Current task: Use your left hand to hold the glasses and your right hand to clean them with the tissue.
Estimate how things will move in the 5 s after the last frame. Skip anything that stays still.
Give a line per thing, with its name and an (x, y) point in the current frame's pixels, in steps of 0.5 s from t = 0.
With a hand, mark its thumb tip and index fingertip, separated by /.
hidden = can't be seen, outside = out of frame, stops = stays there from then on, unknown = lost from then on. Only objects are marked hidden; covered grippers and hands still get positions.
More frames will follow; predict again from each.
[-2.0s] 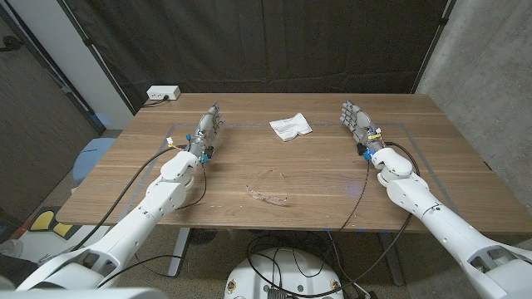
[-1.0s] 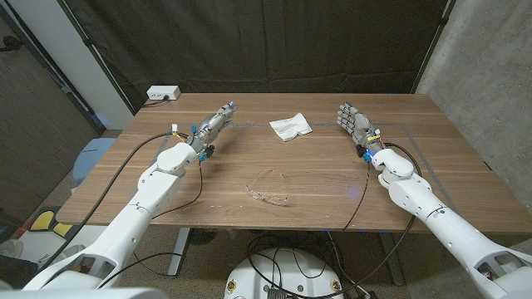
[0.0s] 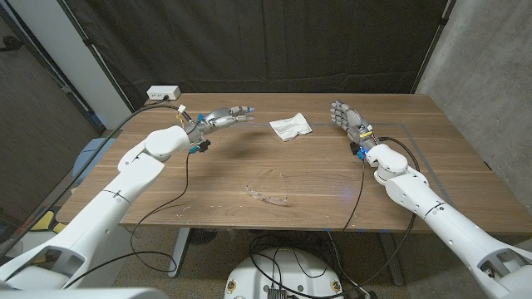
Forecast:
left robot hand: (253, 118)/(253, 109) (258, 126)/(258, 115) (259, 137)/(264, 124) (256, 149)/(266, 132) (253, 160)/(265, 143) (251, 171)/(264, 155) (250, 179)/(264, 163) (251, 186)/(267, 171) (256, 193)/(270, 179) (256, 195)/(270, 185) (258, 197)/(269, 190)
right robot hand: (338, 120)/(336, 101) (331, 119)/(326, 101) (324, 117)/(318, 101) (316, 117)/(308, 102) (310, 119)/(299, 103) (305, 119)/(293, 104) (303, 121)/(293, 107) (303, 123)/(293, 110) (305, 125)/(294, 113) stops

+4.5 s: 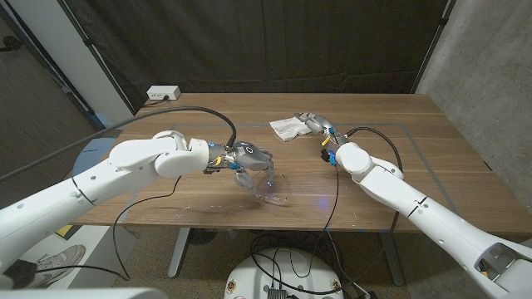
clear safety glasses: (267, 193) (266, 193) (266, 194) (265, 194) (266, 194) (269, 184) (270, 171) (269, 155) (264, 145) (259, 139) (257, 135)
left robot hand: (256, 195)/(270, 185) (258, 197)/(269, 190) (260, 200)/(268, 194) (263, 202)/(267, 199) (263, 198)/(266, 196) (265, 188)/(268, 186) (264, 174)/(268, 171) (263, 159)/(268, 156) (260, 148)/(267, 147) (258, 143)/(263, 141) (253, 139)/(257, 137)
right robot hand: (306, 125)/(295, 115) (306, 126)/(295, 115) (305, 127)/(295, 116) (305, 128)/(295, 117) (305, 128)/(294, 117) (304, 128)/(294, 117) (303, 126)/(292, 115) (299, 124)/(288, 112) (292, 121)/(280, 110) (284, 122)/(272, 110) (278, 125)/(265, 112)

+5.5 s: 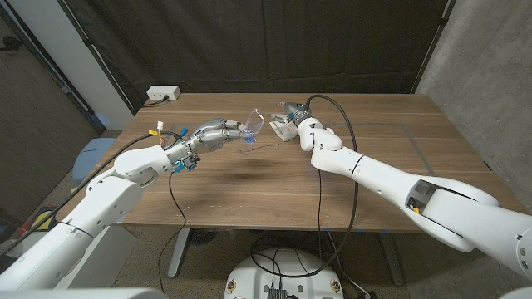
clear safety glasses: (254, 131) (252, 129) (251, 128) (250, 126) (249, 125) (249, 125) (246, 125) (241, 125) (237, 121) (240, 116) (247, 110)
white tissue: (291, 127) (291, 127) (290, 128) (290, 128) (290, 128) (290, 128) (289, 113) (292, 98) (296, 90) stops
left robot hand: (249, 135)/(253, 136) (248, 134)/(251, 135) (246, 133)/(250, 134) (246, 130)/(249, 132) (245, 129)/(248, 131) (245, 128)/(248, 131) (243, 128)/(244, 132) (239, 127)/(238, 131) (235, 122)/(233, 126) (240, 116)/(237, 121) (248, 110)/(244, 115)
right robot hand: (279, 130)/(268, 115) (283, 130)/(275, 121) (286, 131)/(282, 126) (288, 131)/(286, 127) (289, 131)/(288, 127) (289, 132)/(288, 128) (289, 119)/(288, 113) (291, 103)/(292, 98) (294, 96)/(297, 89) stops

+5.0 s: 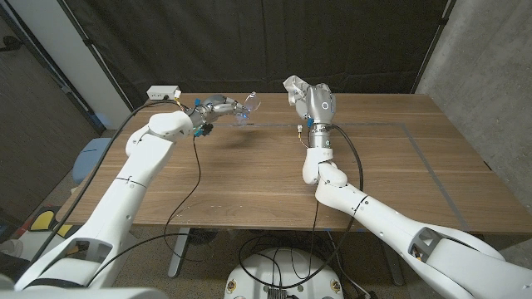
clear safety glasses: (247, 110) (258, 110) (266, 110) (269, 110) (269, 111) (269, 110) (269, 110) (269, 111) (269, 114) (269, 113) (265, 112)
white tissue: (296, 89) (290, 88) (286, 90) (282, 95) (280, 98) (272, 102) (269, 103) (267, 102) (274, 96) (286, 91) (296, 86)
left robot hand: (248, 110)/(244, 115) (256, 112)/(254, 115) (263, 110)/(263, 115) (265, 108)/(267, 113) (265, 108)/(268, 113) (264, 106)/(268, 111) (265, 106)/(268, 111) (265, 108)/(268, 113) (264, 111)/(268, 117) (264, 110)/(268, 116) (260, 108)/(263, 114)
right robot hand: (294, 95)/(298, 88) (289, 95)/(293, 88) (285, 96)/(288, 90) (281, 102)/(285, 95) (278, 104)/(282, 97) (272, 108)/(274, 100) (267, 110)/(270, 101) (266, 108)/(269, 100) (275, 103)/(277, 96) (285, 97)/(288, 91) (296, 93)/(300, 86)

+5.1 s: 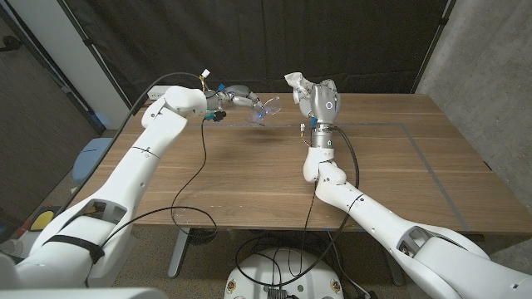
clear safety glasses: (264, 112) (257, 116) (251, 121) (246, 125) (246, 131) (245, 137) stops
white tissue: (298, 86) (301, 91) (299, 107) (298, 124) (299, 133) (299, 135) (299, 136) (297, 137) (293, 135) (291, 138) (290, 139)
left robot hand: (259, 108)/(262, 114) (254, 114)/(256, 115) (249, 120)/(251, 120) (244, 125)/(247, 124) (240, 132)/(245, 130) (239, 138)/(244, 135) (240, 141)/(244, 136) (243, 144)/(249, 131) (249, 137)/(251, 117) (248, 125)/(246, 105) (245, 112)/(240, 93)
right robot hand: (298, 92)/(302, 86) (301, 97)/(303, 91) (301, 113)/(302, 107) (301, 128)/(300, 123) (303, 136)/(302, 131) (303, 139)/(302, 134) (303, 140)/(302, 135) (299, 140)/(297, 132) (293, 137)/(288, 128) (294, 128)/(285, 119) (298, 115)/(286, 104)

